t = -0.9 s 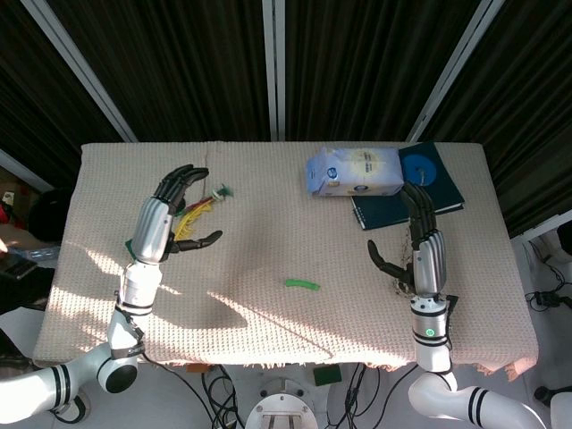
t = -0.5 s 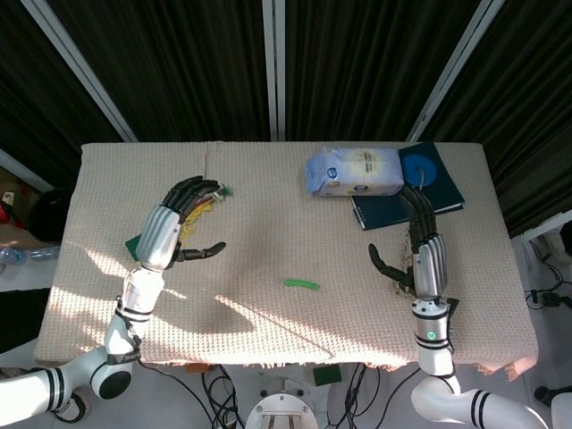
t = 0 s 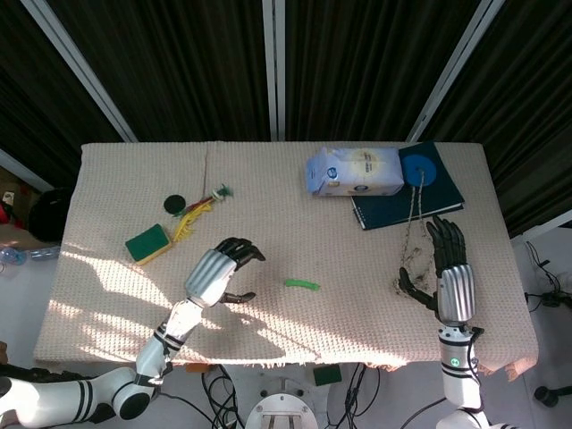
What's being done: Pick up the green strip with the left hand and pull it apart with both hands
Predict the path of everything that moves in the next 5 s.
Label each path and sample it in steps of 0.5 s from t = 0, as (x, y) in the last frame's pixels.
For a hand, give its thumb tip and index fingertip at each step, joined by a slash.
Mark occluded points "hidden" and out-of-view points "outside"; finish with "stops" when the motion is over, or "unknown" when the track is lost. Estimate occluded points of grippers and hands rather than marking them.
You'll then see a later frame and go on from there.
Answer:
green strip: (302, 284) (302, 284) (302, 284) (302, 284) (302, 284) (302, 284) (301, 282) (294, 266) (283, 244) (279, 237) (276, 237)
left robot hand: (255, 294)/(265, 259) (283, 296)/(294, 268) (292, 292)/(299, 273) (292, 290)/(297, 276) (293, 288)/(296, 277) (294, 286)/(295, 278) (294, 283)/(295, 277) (288, 268)/(288, 262) (277, 247)/(277, 241) (273, 240)/(273, 235) (271, 239)/(271, 234)
right robot hand: (402, 267)/(428, 223) (427, 271)/(459, 226) (433, 272)/(466, 227) (431, 272)/(464, 227) (428, 271)/(460, 227) (427, 272)/(457, 227) (424, 273)/(453, 228) (410, 275)/(436, 230) (376, 277)/(398, 230) (323, 268)/(337, 219) (294, 262)/(299, 223)

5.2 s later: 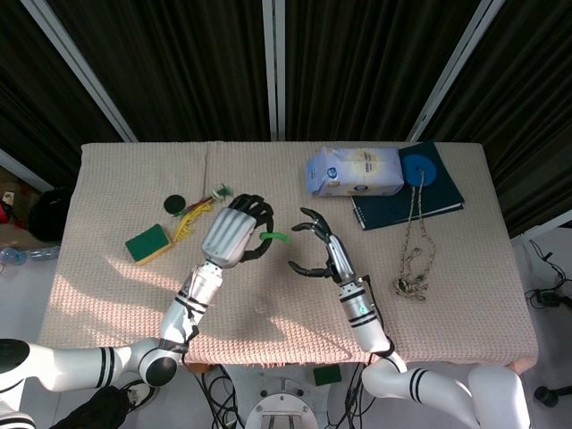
green strip: (274, 236) (273, 236) (274, 238) (274, 240) (275, 241) (276, 241) (277, 241) (281, 240) (283, 239) (289, 236) (298, 234)
left robot hand: (270, 239)/(270, 233) (269, 239)/(269, 233) (271, 241)/(270, 235) (270, 242)/(269, 236) (271, 243)/(269, 237) (270, 243)/(269, 238) (269, 244)/(268, 238) (270, 244)/(269, 238) (270, 243)/(269, 237) (263, 241)/(261, 235) (254, 240)/(252, 234)
right robot hand: (289, 262)/(292, 229) (280, 263)/(283, 234) (280, 257)/(282, 235) (283, 250)/(283, 237) (283, 247)/(284, 239) (285, 247)/(287, 241) (290, 246)/(292, 241) (297, 244)/(300, 238) (299, 243)/(302, 237) (310, 238)/(314, 232) (323, 232)/(325, 227)

